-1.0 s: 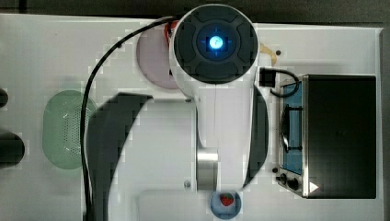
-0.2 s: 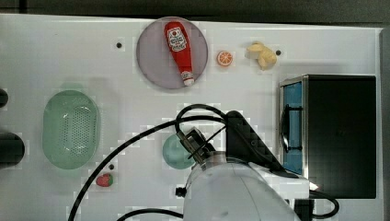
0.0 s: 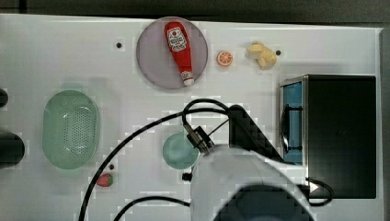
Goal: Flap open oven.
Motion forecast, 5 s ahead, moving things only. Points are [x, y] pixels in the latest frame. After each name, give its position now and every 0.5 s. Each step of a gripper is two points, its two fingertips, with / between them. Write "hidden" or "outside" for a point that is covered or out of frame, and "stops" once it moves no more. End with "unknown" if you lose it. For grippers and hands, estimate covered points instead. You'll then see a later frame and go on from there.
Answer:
blue oven door with black handle: [292, 128] [292, 128] [292, 128] [292, 128] [292, 128] [292, 128] [291, 128] [289, 128] [277, 127] [264, 126] [258, 126]
gripper: [221, 165]/[208, 148] [233, 164]/[225, 152] [266, 154]/[255, 146] [313, 147]/[301, 143] [317, 137]/[306, 136] [305, 137]/[295, 136] [304, 136]/[294, 135] [298, 133]/[288, 133] [277, 129]/[267, 130] [248, 126]/[241, 127] [235, 133]/[229, 133]

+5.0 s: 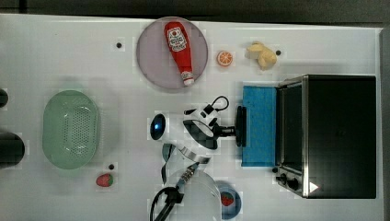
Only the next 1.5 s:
gripper: [235, 133]/[229, 134] [226, 132]/[219, 129] [212, 111]/[205, 104] [213, 124]/[205, 114]

